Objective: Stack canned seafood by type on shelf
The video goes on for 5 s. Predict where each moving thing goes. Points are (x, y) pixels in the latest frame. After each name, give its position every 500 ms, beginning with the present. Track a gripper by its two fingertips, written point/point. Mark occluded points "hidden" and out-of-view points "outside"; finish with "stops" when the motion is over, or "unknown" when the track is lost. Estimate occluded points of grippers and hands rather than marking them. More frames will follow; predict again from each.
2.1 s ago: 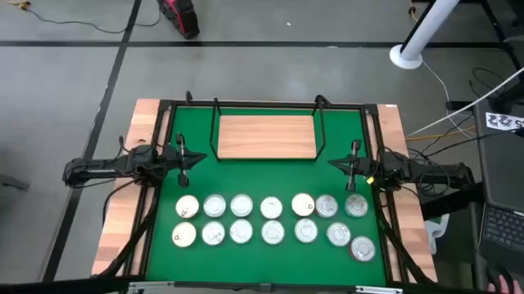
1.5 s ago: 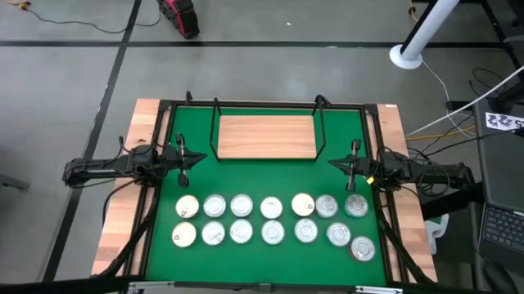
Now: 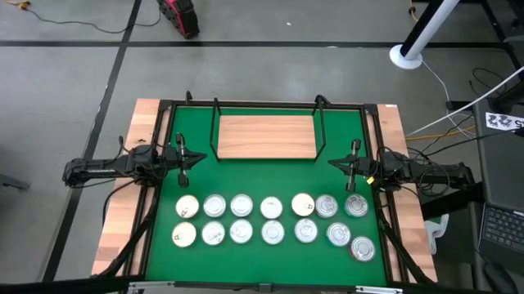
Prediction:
robot's left gripper: (208, 157)/(208, 157) (208, 157)/(208, 157) (208, 157)/(208, 157) (205, 153)/(205, 154) (209, 158)/(209, 160) (243, 191)/(239, 202) (239, 212)/(235, 221) (238, 210)/(234, 217) (239, 209)/(235, 215) stops
robot's right gripper: (328, 162)/(328, 162) (328, 163)/(328, 163) (329, 166)/(329, 165) (329, 166)/(329, 161) (329, 167)/(329, 156) (329, 169)/(329, 157) (330, 172)/(329, 160) (335, 174)/(332, 162) (336, 172)/(333, 158) (299, 183)/(295, 169) (276, 211)/(269, 199)

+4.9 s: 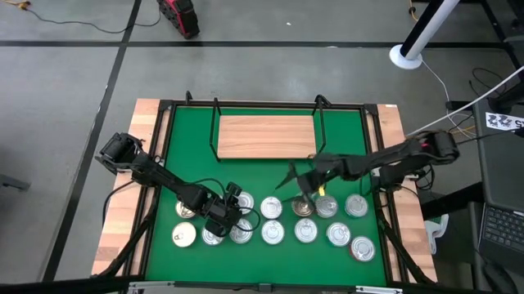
silver pull-tab can: (243, 203) (246, 202) (248, 199) (249, 194) (252, 190) (256, 185) (261, 186) (265, 189) (266, 190) (266, 190) (260, 186)
robot's left gripper: (239, 207)/(236, 213) (242, 206)/(239, 212) (245, 210)/(245, 210) (249, 204)/(249, 204) (255, 199)/(255, 199) (261, 191)/(261, 191) (266, 191)/(266, 191) (269, 190)/(269, 190) (270, 191)/(270, 191) (270, 189)/(270, 192) (263, 177)/(264, 184)
robot's right gripper: (280, 206)/(273, 193) (267, 219)/(261, 207) (265, 214)/(260, 203) (266, 209)/(262, 198) (267, 207)/(263, 196) (270, 199)/(266, 189) (271, 196)/(268, 185) (272, 196)/(268, 186) (271, 196)/(269, 188) (271, 197)/(268, 189) (263, 190)/(261, 182)

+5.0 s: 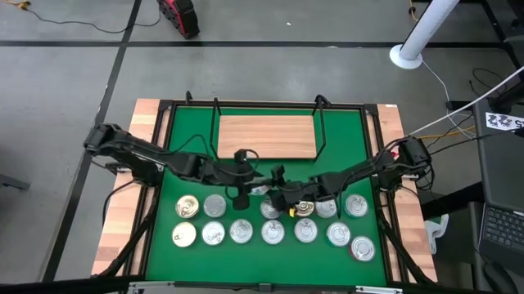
silver pull-tab can: (260, 186) (257, 156) (258, 135) stops
robot's left gripper: (263, 177)/(264, 184) (251, 167)/(252, 174) (250, 167)/(251, 175) (250, 167)/(251, 175) (250, 167)/(251, 175) (250, 168)/(251, 175) (248, 178)/(248, 185) (233, 198)/(234, 205) (226, 213)/(227, 219) (222, 211)/(224, 217) (221, 210)/(223, 215)
robot's right gripper: (263, 190)/(261, 182) (259, 159)/(258, 152) (260, 137)/(260, 130) (259, 134)/(259, 127) (259, 137)/(259, 126) (258, 145)/(259, 132) (260, 145)/(262, 132) (259, 156)/(260, 142) (258, 189)/(255, 175) (261, 208)/(256, 194) (261, 208)/(256, 194)

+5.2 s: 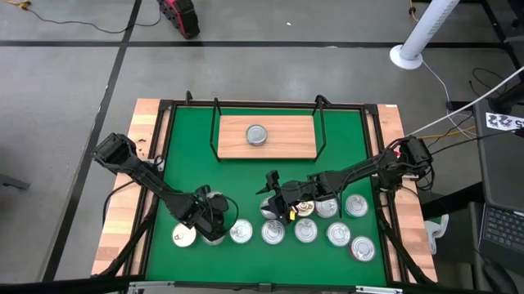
silver pull-tab can: (215, 202) (215, 199) (215, 197) (218, 195) (223, 195) (230, 196) (238, 198) (247, 200) (255, 201) stops
robot's left gripper: (219, 209)/(220, 212) (215, 206)/(216, 209) (215, 205)/(216, 209) (217, 206)/(217, 206) (225, 206)/(225, 206) (236, 205)/(236, 205) (246, 206)/(246, 206) (250, 205)/(250, 205) (255, 202)/(255, 202) stops

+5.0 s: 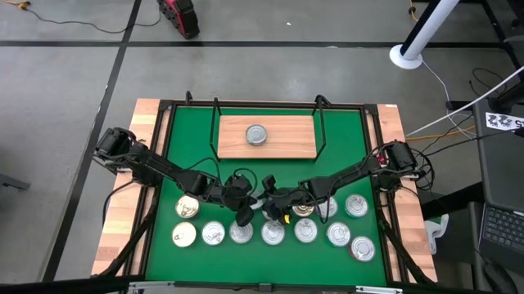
silver pull-tab can: (257, 201) (254, 198) (254, 173) (253, 148) (254, 132) (254, 128) (254, 122) stops
robot's left gripper: (257, 203)/(257, 203) (254, 194)/(254, 194) (241, 182)/(241, 182) (237, 178)/(237, 178) (236, 178)/(236, 178) (236, 178)/(236, 178) (236, 178)/(236, 178) (236, 178)/(236, 178) (236, 178)/(236, 178) (236, 178)/(236, 178) (235, 184)/(235, 184)
robot's right gripper: (261, 206)/(258, 199) (261, 202)/(258, 196) (254, 187)/(252, 181) (256, 151)/(255, 145) (259, 136)/(259, 130) (259, 135)/(259, 128) (261, 127)/(260, 120) (260, 125)/(260, 119) (261, 130)/(260, 117) (263, 136)/(261, 124) (262, 144)/(260, 132)

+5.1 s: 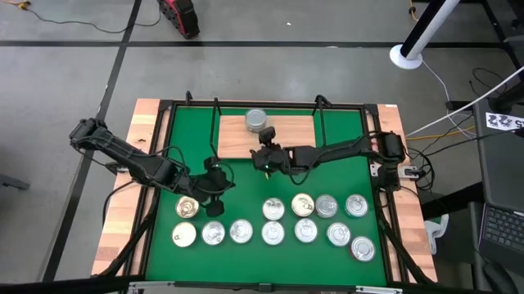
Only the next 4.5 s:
silver pull-tab can: (241, 231) (241, 231) (241, 231) (241, 231) (241, 231) (241, 232) (244, 229) (248, 218) (252, 204) (259, 191)
robot's left gripper: (235, 188)/(235, 188) (243, 214)/(243, 217) (241, 219)/(243, 226) (239, 218)/(241, 224) (238, 220)/(240, 226) (237, 222)/(238, 226) (241, 220)/(241, 220) (246, 208)/(246, 208) (250, 195)/(250, 195) (255, 183)/(255, 183)
robot's right gripper: (262, 148)/(259, 136) (261, 189)/(257, 176) (267, 226)/(258, 213) (267, 226)/(258, 214) (267, 226)/(258, 214) (267, 226)/(258, 214) (267, 227)/(258, 215) (268, 213)/(262, 200) (271, 199)/(266, 187) (277, 196)/(271, 185)

